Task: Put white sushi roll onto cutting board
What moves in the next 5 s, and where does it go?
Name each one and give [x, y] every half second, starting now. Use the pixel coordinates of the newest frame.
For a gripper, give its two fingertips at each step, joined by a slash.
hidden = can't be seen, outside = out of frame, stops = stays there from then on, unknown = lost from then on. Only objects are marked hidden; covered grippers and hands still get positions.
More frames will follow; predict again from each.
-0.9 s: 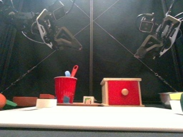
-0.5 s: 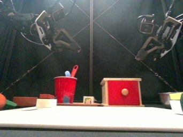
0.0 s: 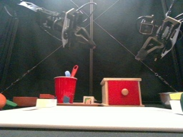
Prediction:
left gripper: [94, 48]/[95, 47] [90, 69]/[92, 68] [85, 78]/[87, 77] [89, 82]/[94, 82] [84, 88]/[97, 88] [83, 90]/[95, 90] [82, 93]/[94, 94] [81, 98]/[93, 98] [81, 99]/[93, 99] stops
right gripper: [138, 60]/[136, 58] [138, 64]/[136, 63] [139, 69]/[137, 67] [141, 72]/[139, 70] [143, 74]/[141, 72] [143, 74]/[141, 72] [143, 74]/[141, 72] [143, 74]/[141, 73] [144, 74]/[142, 73] stops

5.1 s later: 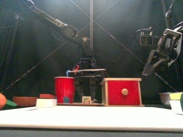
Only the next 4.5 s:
white sushi roll: [87, 100] [88, 96] [89, 90] [93, 91] [98, 92] [102, 93] [104, 100] stops
left gripper: [81, 100]/[92, 100] [81, 92]/[93, 91] [82, 84]/[93, 84] [85, 85]/[100, 84] [88, 86]/[106, 85] [91, 87]/[112, 86] [89, 97]/[116, 95] [89, 87]/[116, 83] [86, 55]/[100, 49] [80, 45]/[85, 36]
right gripper: [145, 76]/[142, 74] [145, 76]/[142, 74] [145, 76]/[142, 74] [145, 76]/[143, 74] [146, 76]/[144, 75] [147, 77]/[145, 75] [147, 77]/[145, 75] [147, 77]/[145, 75] [144, 74]/[142, 72] [137, 65]/[135, 63]

